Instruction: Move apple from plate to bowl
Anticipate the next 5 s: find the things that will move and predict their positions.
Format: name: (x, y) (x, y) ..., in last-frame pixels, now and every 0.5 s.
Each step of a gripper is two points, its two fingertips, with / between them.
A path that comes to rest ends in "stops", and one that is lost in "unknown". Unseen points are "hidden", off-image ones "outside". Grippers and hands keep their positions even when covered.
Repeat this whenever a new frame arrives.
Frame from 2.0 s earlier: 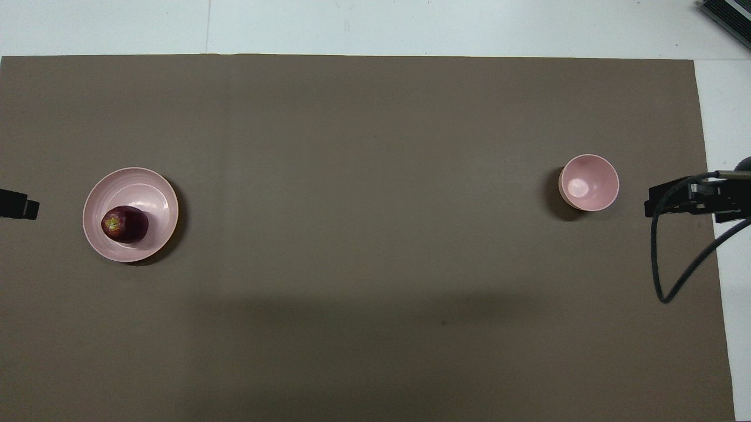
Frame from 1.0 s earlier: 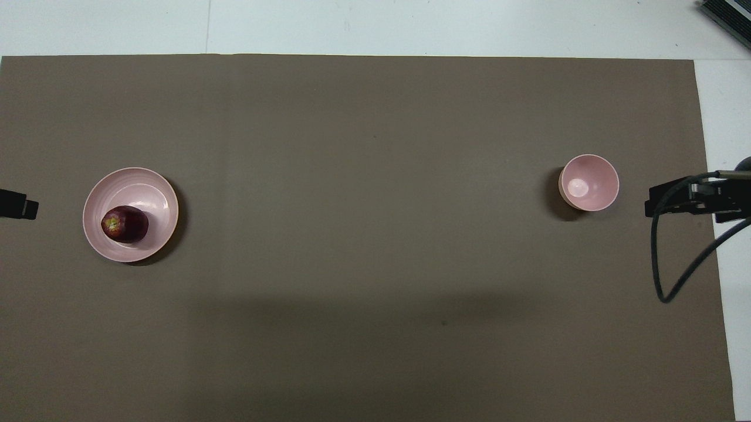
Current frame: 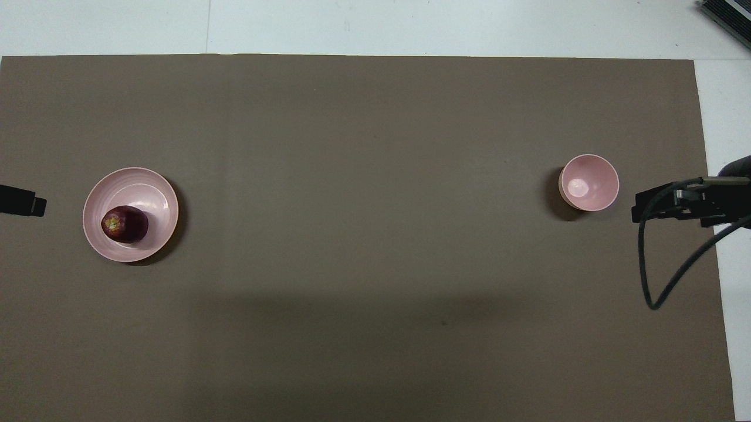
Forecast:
dark red apple: (124, 224) (124, 224) (124, 224) (124, 224) (124, 224) (124, 224) (124, 225) (152, 217) (238, 224) (296, 222) (339, 216)
robot's left gripper: (37, 206)/outside (68, 203)/(4, 195) (101, 208)/(47, 200) (127, 216)/(80, 209) (131, 208)/(86, 205) (139, 220)/(106, 217) (138, 220)/(106, 217) (166, 213)/(133, 208) (254, 216)/(223, 218) (319, 217)/(288, 222) (347, 198)/(315, 205)
robot's right gripper: (700, 219)/(635, 215) (646, 219)/(588, 205) (608, 228)/(557, 197) (581, 234)/(539, 192) (535, 237)/(503, 188) (491, 239)/(463, 190) (483, 232)/(460, 181) (481, 232)/(458, 180) (475, 231)/(455, 178) (449, 224)/(437, 170) (432, 229)/(422, 174)

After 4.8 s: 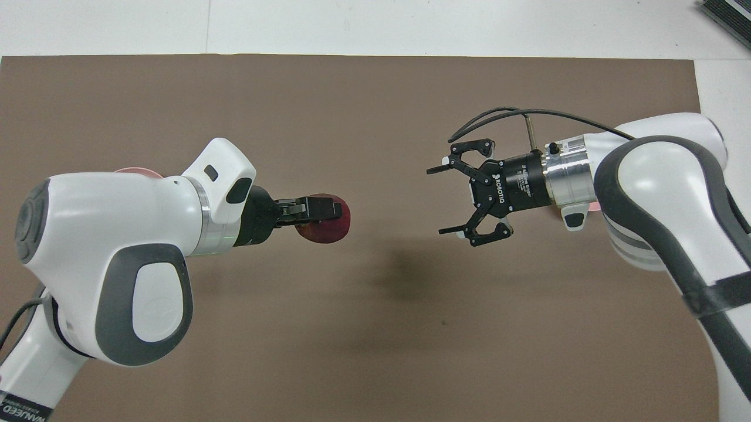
dark red apple: (323, 218) (357, 213) (371, 212) (376, 212) (377, 212) (378, 210) (403, 205) (454, 190) (511, 177) (556, 174) (589, 175)
robot's left gripper: (336, 208)/(305, 214) (372, 198)/(340, 206) (387, 200)/(354, 208) (392, 200)/(359, 207) (392, 199)/(359, 207) (401, 202)/(356, 212) (349, 218)/(303, 223) (259, 204)/(214, 205) (200, 201)/(151, 193) (111, 180)/(51, 174) (43, 190)/outside
robot's right gripper: (441, 228)/(429, 173) (409, 225)/(404, 170) (393, 232)/(387, 177) (379, 236)/(374, 186) (378, 234)/(373, 189) (378, 232)/(374, 187) (397, 229)/(391, 186) (459, 205)/(448, 167) (524, 189)/(505, 158) (588, 179)/(565, 152) (607, 183)/(583, 159)

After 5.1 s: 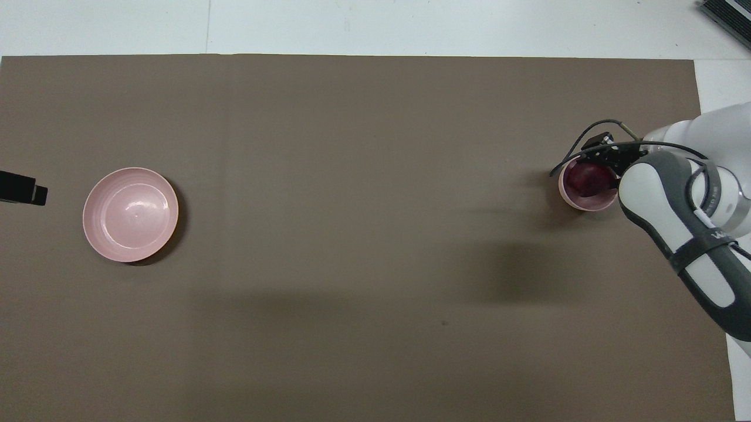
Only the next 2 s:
robot's right gripper: (604, 183)/(581, 159) (622, 177)/(588, 151) (676, 170)/(625, 163) (719, 192)/(657, 188) (723, 207)/(660, 202)

